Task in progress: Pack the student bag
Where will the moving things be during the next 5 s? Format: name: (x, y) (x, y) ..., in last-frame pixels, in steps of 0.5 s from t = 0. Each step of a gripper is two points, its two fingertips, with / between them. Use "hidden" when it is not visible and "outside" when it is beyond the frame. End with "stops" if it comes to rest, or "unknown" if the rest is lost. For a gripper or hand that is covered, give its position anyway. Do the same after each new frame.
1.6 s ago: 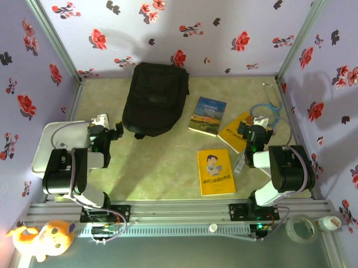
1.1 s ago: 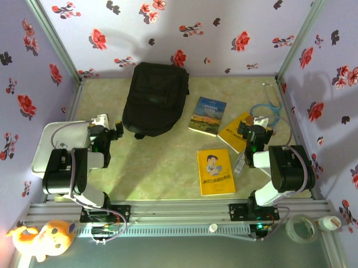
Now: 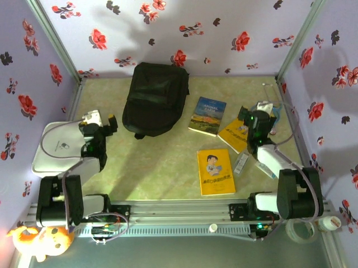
black backpack: (156, 99) (156, 99) (157, 100) (158, 104) (159, 110) (159, 110) (159, 110) (159, 110) (159, 110) (159, 108) (159, 105)
robot's left gripper: (89, 120)/(109, 116) (107, 105)/(126, 100) (144, 116)/(161, 112) (146, 132)/(163, 127) (136, 136)/(153, 131) (157, 129)/(168, 123) (172, 132)/(177, 130) (173, 133)/(175, 132) (172, 130)/(172, 130) (166, 130)/(166, 130) (158, 134)/(158, 134)
robot's right gripper: (247, 108)/(267, 115) (202, 101)/(220, 106) (178, 102)/(189, 106) (184, 107)/(188, 109) (179, 121)/(186, 125) (179, 125)/(183, 128) (180, 124)/(185, 127) (180, 122)/(185, 125) (179, 121)/(183, 124) (180, 122)/(181, 123) (181, 121)/(182, 121)

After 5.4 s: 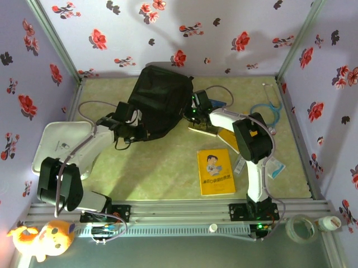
robot's left gripper: (146, 136)/(146, 136) (158, 135)/(158, 135) (164, 137)/(164, 137) (148, 136)/(148, 136) (163, 134)/(163, 134) (167, 136)/(167, 136) (149, 138)/(149, 138) (143, 141)/(143, 141) (143, 137)/(143, 137) (157, 135)/(157, 135) (163, 140)/(163, 140)
robot's right gripper: (182, 114)/(184, 115) (179, 121)/(186, 129) (180, 127)/(181, 128) (184, 120)/(185, 121) (189, 117)/(196, 125) (181, 127)/(187, 136) (182, 128)/(184, 131) (183, 128)/(185, 130) (184, 125)/(187, 127) (182, 124)/(190, 134) (177, 128)/(181, 133)

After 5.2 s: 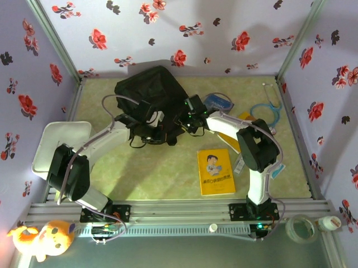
black backpack: (154, 104) (154, 104) (154, 104) (154, 104) (152, 103) (148, 102) (144, 101) stops
yellow book with cartoon boy: (216, 172) (216, 172) (216, 172) (216, 172) (216, 172) (216, 172) (216, 172) (213, 168) (206, 157) (203, 154) (203, 154)
robot's left gripper: (164, 139)/(164, 139) (166, 139)/(166, 139) (156, 141)/(156, 141) (152, 139)/(152, 139) (138, 130)/(138, 130) (125, 121)/(125, 121) (112, 113)/(130, 108) (123, 114)/(141, 107) (142, 120)/(159, 113) (168, 134)/(184, 131) (181, 144)/(192, 142)
robot's right gripper: (177, 122)/(182, 126) (177, 127)/(182, 132) (181, 129)/(182, 130) (183, 128)/(184, 129) (183, 128)/(184, 129) (168, 125)/(171, 127) (192, 119)/(205, 125) (200, 151)/(213, 156) (191, 137)/(202, 143) (203, 128)/(212, 134) (215, 146)/(221, 149)

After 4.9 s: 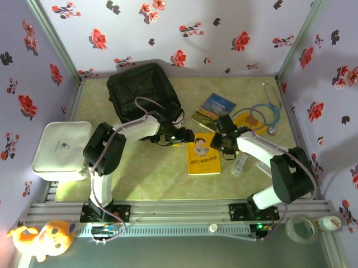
yellow book with cartoon boy: (203, 154) (203, 154) (203, 154) (203, 154) (204, 151) (205, 149) (196, 134) (182, 110) (175, 95) (173, 87) (174, 88)
blue Animal Farm book: (214, 113) (214, 113) (214, 113) (214, 113) (214, 113) (214, 112) (212, 110) (210, 107) stops
robot's left gripper: (180, 144)/(192, 142) (183, 146)/(191, 145) (184, 148)/(191, 147) (186, 148)/(192, 147) (189, 145)/(192, 143) (196, 138)/(199, 137) (196, 138)/(196, 138) (174, 110)/(174, 109) (161, 87)/(162, 86) (160, 80)/(160, 79) (159, 86)/(160, 85)
robot's right gripper: (215, 145)/(222, 148) (216, 149)/(219, 150) (216, 149)/(219, 150) (216, 149)/(218, 150) (216, 149)/(218, 150) (215, 148)/(218, 149) (214, 146)/(219, 149) (203, 119)/(214, 129) (191, 98)/(195, 113) (182, 93)/(181, 106) (184, 96)/(184, 98)

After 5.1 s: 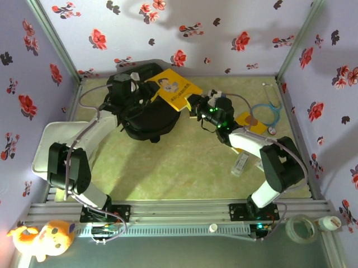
black backpack: (144, 101) (144, 101) (144, 101) (144, 101) (144, 101) (144, 101) (145, 101) (147, 101) (150, 103) (151, 104) (153, 105)
yellow book with cartoon boy: (174, 89) (192, 100) (200, 106) (200, 107) (201, 108) (201, 108) (202, 108) (202, 107) (186, 109) (170, 107) (161, 104)
robot's left gripper: (157, 92)/(160, 87) (147, 102)/(162, 105) (148, 114)/(157, 122) (148, 125)/(153, 132) (146, 125)/(151, 131) (146, 121)/(150, 128) (149, 114)/(149, 115) (147, 98)/(148, 99) (151, 96)/(152, 97) (156, 98)/(157, 99) (158, 98)/(159, 99)
robot's right gripper: (186, 97)/(186, 99) (204, 105)/(204, 106) (207, 111)/(208, 112) (208, 111)/(209, 113) (208, 111)/(209, 113) (208, 112)/(209, 113) (210, 113)/(211, 114) (212, 112)/(213, 113) (195, 116)/(196, 117) (177, 108)/(177, 109) (170, 107)/(171, 108)

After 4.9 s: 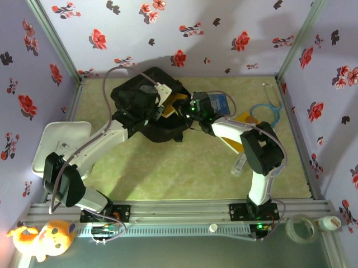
black backpack: (153, 104) (154, 106) (154, 107) (155, 109) (148, 117) stops
yellow book with cartoon boy: (163, 104) (155, 104) (152, 104) (153, 108) (145, 112) hidden hidden hidden hidden hidden hidden
blue Animal Farm book: (209, 106) (209, 106) (209, 106) (209, 106) (209, 106) (209, 106) (208, 110) (204, 127) (201, 137) stops
robot's left gripper: (158, 98)/(158, 99) (159, 97)/(159, 98) (156, 97)/(157, 98) (150, 102)/(151, 102) (132, 109)/(132, 109) (122, 116)/(143, 122) (120, 111)/(142, 113) (133, 104)/(153, 103) (160, 110)/(178, 109) (185, 126)/(197, 126) (186, 132)/(197, 133)
robot's right gripper: (172, 105)/(173, 106) (165, 104)/(166, 106) (158, 104)/(161, 110) (171, 105)/(175, 111) (197, 106)/(204, 114) (187, 98)/(195, 104) (186, 104)/(194, 109) (190, 134)/(199, 139) (196, 132)/(205, 136) (211, 130)/(215, 132) (214, 135)/(218, 137)

